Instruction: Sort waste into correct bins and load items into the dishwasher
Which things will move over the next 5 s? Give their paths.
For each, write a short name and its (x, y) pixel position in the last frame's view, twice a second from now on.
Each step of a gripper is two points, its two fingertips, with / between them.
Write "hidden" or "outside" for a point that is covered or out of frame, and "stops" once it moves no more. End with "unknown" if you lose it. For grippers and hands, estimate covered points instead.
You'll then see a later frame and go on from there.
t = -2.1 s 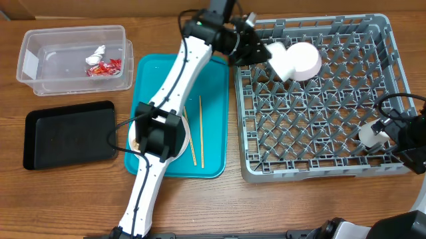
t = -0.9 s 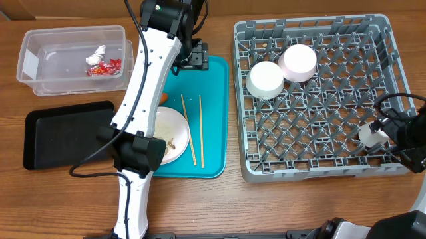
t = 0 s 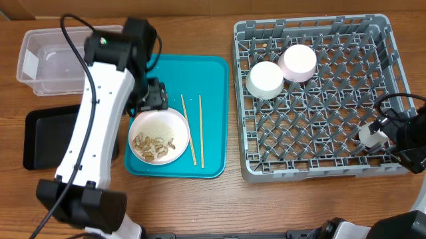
robot's left gripper: (128, 116)/(159, 112) (158, 141)/(181, 140) (167, 142)/(187, 141) (168, 145)/(187, 144) (172, 149)/(189, 150) (174, 149)/(189, 150) (180, 142)/(190, 143) (175, 148)/(190, 149) (182, 144)/(196, 145) stops

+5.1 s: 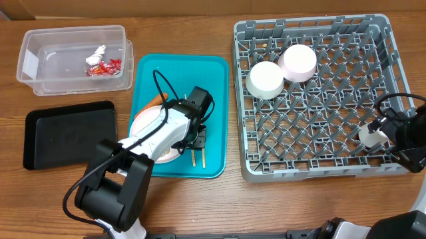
wooden chopstick: (202, 131) (202, 131) (202, 131) (202, 131) (202, 131) (204, 131) (207, 131) (212, 130) (224, 123) (248, 102) (252, 111)
robot's left gripper: (182, 143)/(195, 144) (180, 124)/(198, 124) (99, 114)/(127, 98) (85, 123)/(110, 102) stops
robot's right gripper: (371, 133)/(400, 161) (344, 116)/(376, 136) (266, 90)/(300, 90) (200, 126)/(227, 118) (196, 138)/(219, 132) (197, 140)/(219, 136) (205, 142)/(216, 141) (212, 143)/(213, 143) (223, 135)/(223, 135) (253, 110)/(253, 110) (250, 121)/(260, 119)

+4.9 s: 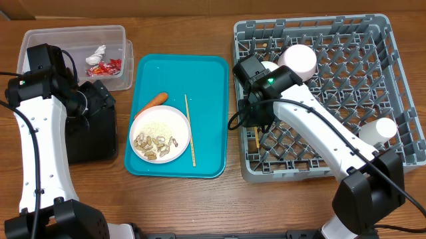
wooden chopstick: (254, 112) (246, 107) stops
wooden chopstick: (190, 130) (190, 130) (190, 130) (190, 130) (191, 130) (193, 129) (198, 127) (210, 117) (251, 82) (249, 96) (247, 110)
robot's right gripper: (254, 120)/(256, 120) (244, 120)/(255, 118) (202, 134)/(215, 130) (186, 156)/(204, 148) (190, 159)/(205, 152) (204, 153)/(208, 151) (208, 153)/(208, 152) (217, 142)/(217, 142) (256, 115)/(256, 115) (255, 128)/(259, 127) (252, 121)/(266, 120)

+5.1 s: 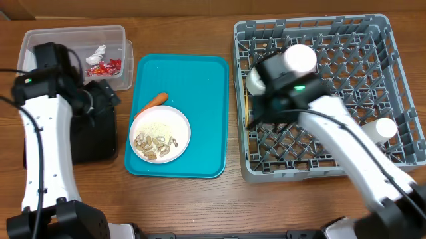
pale pink plate: (160, 134) (160, 134) (160, 134) (162, 134) (157, 129) (151, 124) (145, 119) (124, 116) (95, 116) (87, 115) (87, 114)
rice and peanut shells: (154, 141) (154, 141) (154, 141) (157, 140) (152, 136) (145, 132) (138, 127) (121, 125) (92, 127) (88, 130) (89, 135)
robot's left gripper: (93, 120)/(119, 101) (159, 114)/(189, 107) (180, 125)/(205, 120) (188, 133)/(200, 130) (189, 131)/(189, 131) (178, 128)/(178, 128) (174, 119)/(174, 119) (154, 109)/(154, 109) (125, 101)/(126, 101) (112, 99)/(112, 99) (106, 105)/(106, 105)
robot's right gripper: (260, 111)/(275, 112) (308, 108)/(341, 118) (319, 106)/(352, 118) stops

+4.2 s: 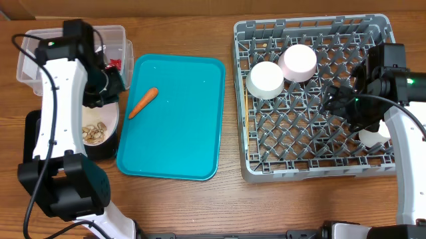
pale pink plate: (87, 116) (87, 114) (87, 113) (83, 107) (81, 107) (138, 95) (182, 108) (188, 111) stops
rice and peanut shells: (88, 128) (89, 132) (90, 137) stops
robot's left gripper: (117, 100)/(117, 100) (107, 96)/(107, 96) (94, 104)/(94, 104) (80, 98)/(80, 98) (77, 98)/(77, 98) (145, 91)/(145, 91) (206, 104)/(206, 104) (194, 107)/(212, 108) (88, 106)/(107, 93) (70, 114)/(87, 98) (70, 114)/(88, 98)
robot's right gripper: (319, 109)/(351, 119) (320, 109)/(351, 120) (320, 110)/(351, 120) (320, 110)/(351, 120) (320, 110)/(351, 120) (320, 110)/(351, 120) (320, 110)/(351, 120) (319, 109)/(351, 119) (266, 106)/(294, 106) (200, 125)/(225, 124) (193, 133)/(216, 138)

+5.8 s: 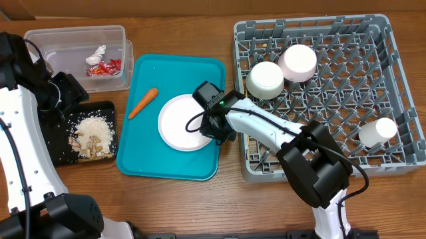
pale pink plate: (188, 122) (193, 129) (221, 80) (359, 33) hidden (378, 66) hidden (343, 66) stops
robot's left gripper: (70, 114)/(88, 98) (70, 114)/(88, 98) (70, 114)/(88, 98) (70, 114)/(88, 97) (74, 112)/(92, 96) (75, 111)/(93, 95) (75, 111)/(94, 95) (97, 104)/(117, 91) (109, 102)/(130, 90) stops
robot's right gripper: (214, 134)/(216, 134) (223, 131)/(223, 131) (266, 78)/(266, 78) (416, 48)/(416, 48) outside (390, 68)/(392, 68) (335, 75)/(372, 80) (363, 73)/(400, 89) (349, 77)/(385, 91) (336, 73)/(373, 77) (322, 80)/(356, 78)

